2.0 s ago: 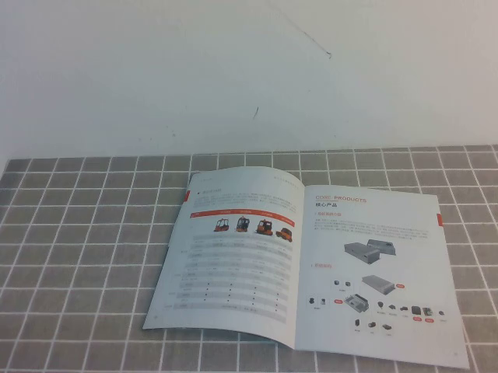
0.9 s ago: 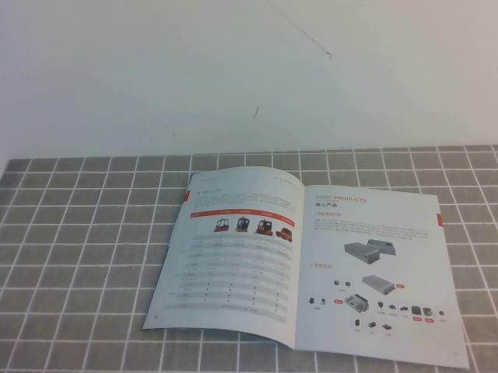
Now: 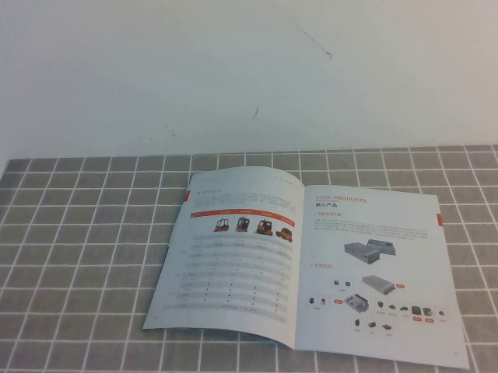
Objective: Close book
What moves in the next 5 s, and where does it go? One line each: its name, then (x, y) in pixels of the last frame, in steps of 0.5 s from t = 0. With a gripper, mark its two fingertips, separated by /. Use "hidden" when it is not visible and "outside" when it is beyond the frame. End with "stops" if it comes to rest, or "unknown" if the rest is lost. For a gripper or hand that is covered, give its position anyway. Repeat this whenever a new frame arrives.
white product brochure book: (307, 266) (307, 266) (307, 266) (307, 266) (307, 266) (307, 265) (322, 263) (362, 263) (388, 267) stops
left gripper: outside outside outside outside (143, 202)/(140, 213) (163, 224)/(160, 235) (207, 247)/(203, 258) (261, 252)/(258, 263) (293, 249)/(289, 261) (274, 240)/(270, 251) (272, 243)/(269, 254)
right gripper: outside outside outside outside (405, 243)/(416, 257) (395, 258)/(408, 275) (390, 268)/(405, 287) (389, 267)/(404, 286) (396, 252)/(411, 269) (415, 243)/(437, 258) (428, 256)/(456, 276)

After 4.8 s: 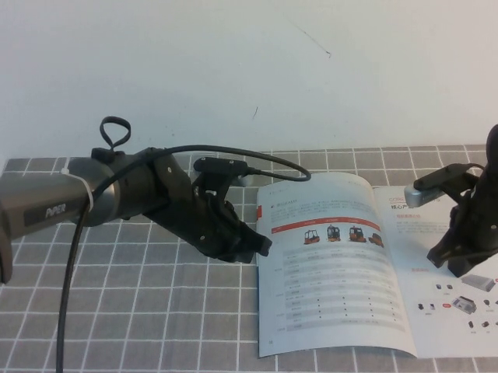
white product brochure book: (388, 267) (388, 267) (408, 262) (421, 252) (428, 249) (434, 247) (438, 251) (438, 265) stops
left gripper: (271, 242)/(267, 254) (274, 243)/(272, 255) (332, 249)/(330, 260) (360, 208)/(359, 221) (407, 195)/(405, 208) (454, 182)/(451, 195) (450, 174)/(444, 188) (368, 175)/(357, 189) (256, 155)/(259, 225) (169, 257)/(156, 368) (118, 264)/(114, 356)
right gripper: (428, 257)/(456, 276) (428, 254)/(455, 276) (427, 252)/(451, 275) (414, 247)/(432, 274) (436, 189)/(456, 213) (457, 130)/(481, 152) (471, 105)/(495, 125) (474, 132)/(494, 150) outside outside outside

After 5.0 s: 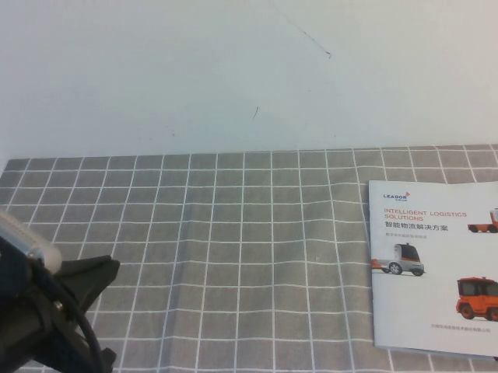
left gripper: (118, 264)/(114, 356) (105, 269)/(105, 359) (92, 274)/(95, 363) (54, 284)/(33, 371) outside outside outside outside outside outside outside

